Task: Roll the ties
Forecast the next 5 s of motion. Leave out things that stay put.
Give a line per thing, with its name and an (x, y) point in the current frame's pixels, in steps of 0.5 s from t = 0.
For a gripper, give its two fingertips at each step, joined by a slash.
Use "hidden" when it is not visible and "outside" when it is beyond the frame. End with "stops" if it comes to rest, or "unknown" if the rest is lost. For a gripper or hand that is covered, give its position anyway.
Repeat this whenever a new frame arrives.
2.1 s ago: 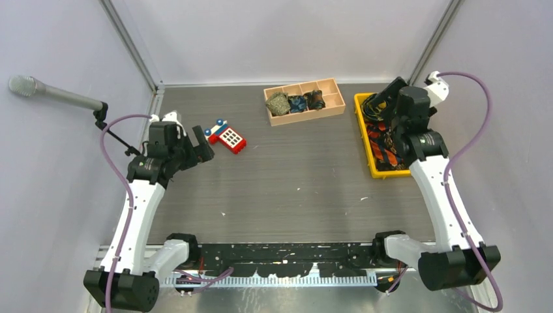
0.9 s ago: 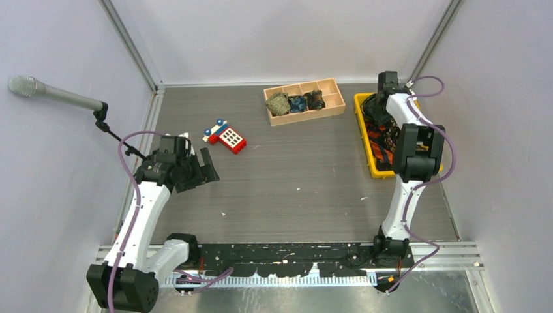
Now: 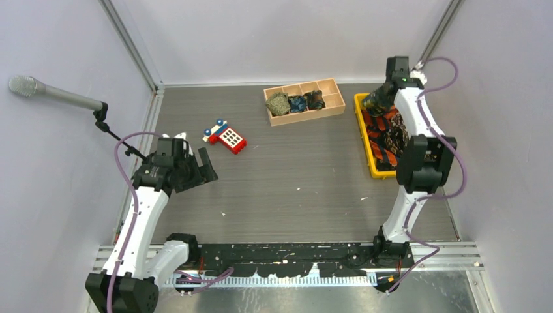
blue and yellow floral tie: (374, 103) (327, 95) (287, 131) (285, 172) (283, 177) (282, 182) (287, 184) (295, 188) (300, 190) stops
robot's left gripper: (195, 184)/(217, 176) (194, 183)/(216, 175) (194, 181)/(216, 174) (196, 181)/(218, 174) (197, 181)/(218, 174) (200, 183)/(220, 176) (203, 185)/(224, 179) (204, 178)/(223, 168) (212, 174)/(231, 166) (222, 173)/(238, 165) (229, 170)/(237, 165)
robot's right gripper: (379, 102)/(379, 103) (330, 73)/(331, 73) (292, 93)/(292, 93) (315, 168)/(315, 168) (300, 178)/(301, 178) (293, 181)/(293, 181) (307, 186)/(307, 186) (323, 197)/(324, 197) (330, 197)/(330, 197) stops

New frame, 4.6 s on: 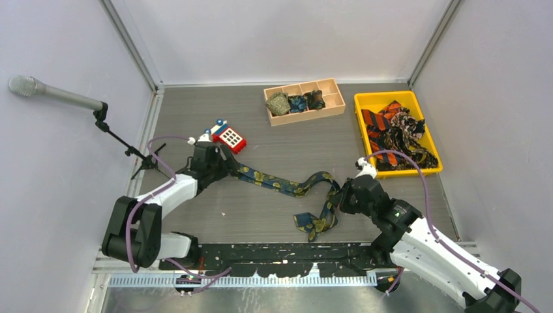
blue and yellow floral tie: (302, 190) (298, 192) (287, 192) (270, 187) (275, 192) (278, 195) (275, 195) (275, 195) (275, 195) (274, 194) (278, 191)
robot's left gripper: (222, 173)/(238, 164) (231, 169)/(236, 166) (208, 148)/(208, 147) (181, 162)/(182, 161) (185, 183)/(186, 182) (188, 192)/(197, 183) (195, 177)/(209, 171) (236, 180)/(252, 184) (272, 185)/(286, 197) (278, 189)/(279, 190) (268, 191)/(269, 192)
robot's right gripper: (331, 200)/(331, 200) (330, 202)/(330, 202) (314, 200)/(315, 200) (307, 196)/(307, 196) (313, 202)/(313, 202) (315, 202)/(315, 202) (307, 190)/(320, 189) (296, 191)/(306, 191) (297, 219)/(301, 220) (307, 222)/(311, 223) (332, 200)/(337, 203)

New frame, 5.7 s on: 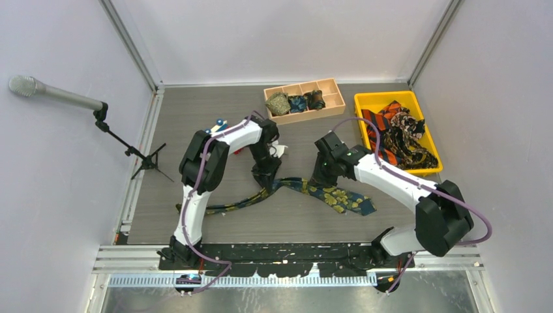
blue and yellow floral tie: (289, 188) (286, 186) (280, 184) (280, 184) (286, 192) (290, 197) (290, 197) (303, 198) stops
robot's left gripper: (268, 192)/(271, 193) (264, 190)/(272, 190) (255, 179)/(264, 182) (258, 179)/(267, 181) (254, 187)/(270, 192) (238, 181)/(254, 188) (228, 193)/(243, 196) (226, 185)/(241, 187) (221, 188)/(232, 188) (229, 187)/(238, 186) (236, 187)/(244, 186)
robot's right gripper: (310, 184)/(316, 186) (306, 191)/(310, 192) (305, 186)/(309, 187) (289, 171)/(293, 172) (292, 182)/(296, 183) (302, 179)/(306, 180) (290, 192)/(294, 192) (305, 195)/(309, 196) (293, 177)/(297, 178) (271, 187)/(275, 188) (269, 191)/(273, 191)

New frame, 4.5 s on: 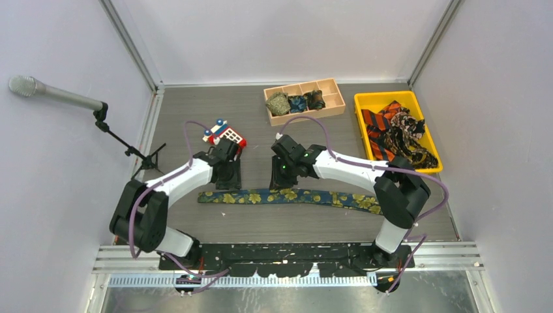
blue and yellow floral tie: (306, 198) (306, 198) (306, 198) (306, 198) (306, 197) (307, 198) (316, 200) (324, 203) (328, 204) stops
robot's left gripper: (229, 187)/(239, 187) (236, 187)/(244, 186) (244, 178)/(252, 178) (256, 185)/(264, 185) (257, 188)/(264, 189) (247, 177)/(260, 179) (227, 177)/(240, 177) (226, 184)/(237, 184) (228, 196)/(234, 195) (231, 204)/(236, 203) (228, 202)/(237, 200)
robot's right gripper: (271, 187)/(275, 188) (269, 192)/(273, 192) (270, 211)/(274, 211) (269, 200)/(272, 200) (270, 199)/(273, 198) (262, 187)/(265, 187) (282, 190)/(284, 190) (310, 197)/(312, 197) (312, 188)/(315, 188) (310, 189)/(313, 189) (308, 189)/(310, 190)

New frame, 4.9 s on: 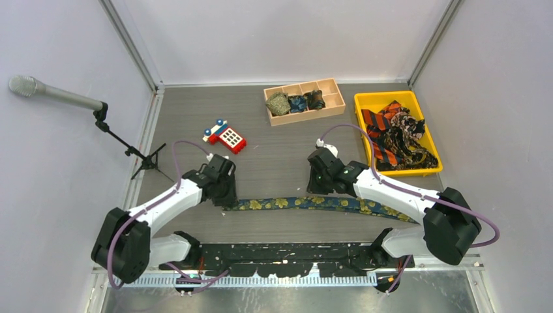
robot's left gripper: (229, 203)/(237, 202) (216, 199)/(230, 195) (211, 208)/(220, 200) (219, 211)/(224, 204) (223, 205)/(225, 202) (217, 204)/(224, 198) (217, 203)/(226, 196) (221, 202)/(228, 198) (224, 201)/(225, 200) stops
robot's right gripper: (308, 190)/(311, 190) (302, 188)/(305, 188) (292, 191)/(295, 191) (290, 191)/(293, 192) (289, 192)/(292, 192) (287, 193)/(290, 194) (286, 194)/(289, 194) (286, 194)/(288, 194) (273, 191)/(276, 191) (233, 198)/(235, 199) (228, 202)/(229, 202)

